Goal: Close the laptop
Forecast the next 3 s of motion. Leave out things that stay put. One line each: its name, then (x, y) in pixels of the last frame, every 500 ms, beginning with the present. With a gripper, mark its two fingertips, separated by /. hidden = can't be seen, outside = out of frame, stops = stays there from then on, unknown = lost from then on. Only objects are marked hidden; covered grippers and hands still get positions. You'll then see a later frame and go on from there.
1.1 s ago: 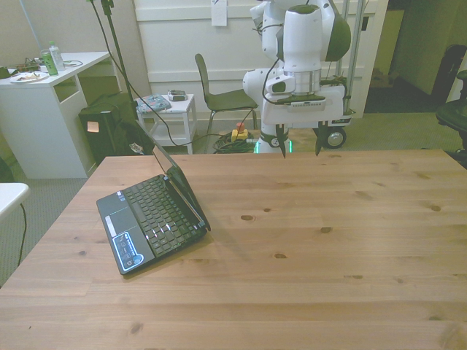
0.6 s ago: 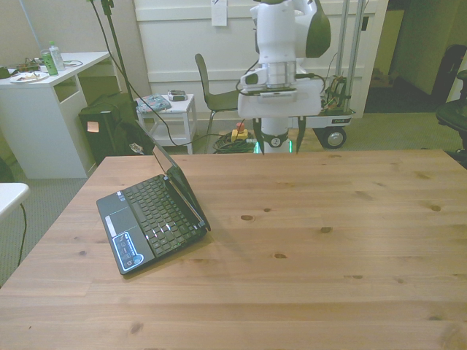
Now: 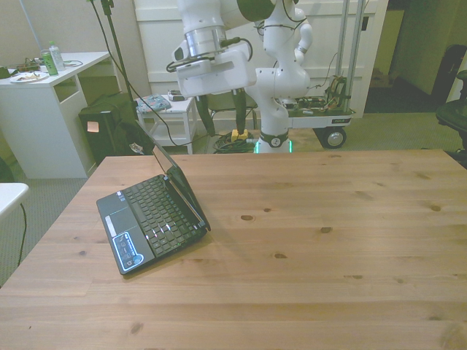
black laptop: (156, 207) (156, 207) (156, 207) (156, 207) (155, 208) (150, 212) (149, 219)
robot gripper: (212, 136)/(242, 134) (188, 137)/(210, 137) (163, 138)/(178, 141) (155, 139)/(165, 143) (145, 136)/(153, 140) (123, 154)/(128, 159) (119, 183)/(123, 188)

